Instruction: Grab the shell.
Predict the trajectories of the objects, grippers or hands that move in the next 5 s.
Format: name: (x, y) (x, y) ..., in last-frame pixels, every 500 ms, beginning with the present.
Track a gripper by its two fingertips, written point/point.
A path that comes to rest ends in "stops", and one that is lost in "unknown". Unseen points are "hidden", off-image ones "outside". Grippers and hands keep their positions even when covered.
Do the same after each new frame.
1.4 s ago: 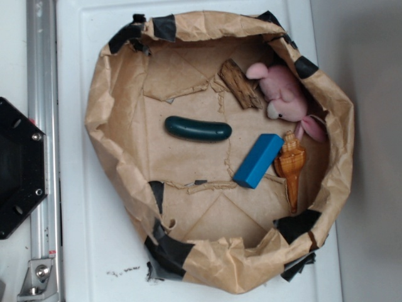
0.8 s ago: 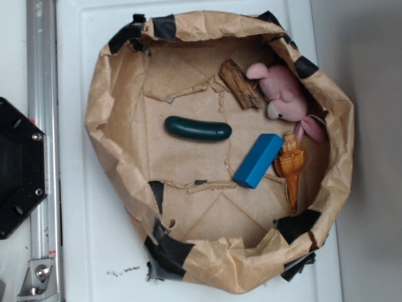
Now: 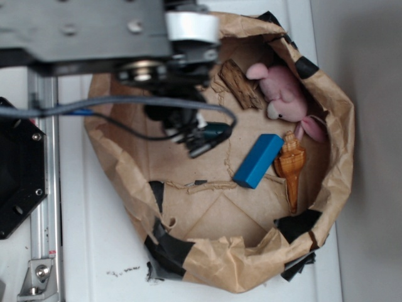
orange spiral shell: (290, 167) (290, 167) (290, 167) (291, 167) (291, 167) (274, 165) (257, 163) (251, 162) (251, 162) (251, 162) (259, 162)
blue rectangular block: (258, 160) (258, 160) (258, 160) (259, 160) (259, 160) (232, 178) (206, 196) (195, 203) stops
dark green toy cucumber: (198, 129) (198, 129) (198, 129) (198, 129) (199, 129) (178, 131) (157, 132) (148, 133) hidden (148, 133) (148, 133)
pink plush bunny: (287, 99) (287, 99) (287, 99) (296, 109) (300, 113) (296, 106) (292, 100) (291, 97) stops
black robot gripper: (199, 140)/(171, 98) (237, 135)/(209, 90) (279, 151)/(254, 104) (301, 172)/(282, 125) (311, 181)/(295, 135) (280, 175)/(275, 126) (250, 170)/(254, 117) (235, 181)/(250, 125) (223, 181)/(251, 129) (210, 176)/(243, 124) (221, 176)/(258, 125)

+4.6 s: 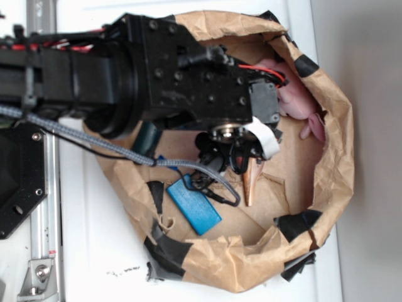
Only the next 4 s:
orange spiral shell: (251, 162) (260, 161) (264, 160) (260, 157) (253, 159) (246, 150) (232, 142) (228, 140) (220, 140)
black robot gripper: (207, 175)/(242, 123) (223, 176)/(259, 125) (235, 177)/(269, 125) (252, 169)/(276, 116) (267, 170)/(283, 113) (248, 174)/(270, 118) (219, 177)/(246, 120) (213, 173)/(236, 120) (202, 176)/(225, 120)

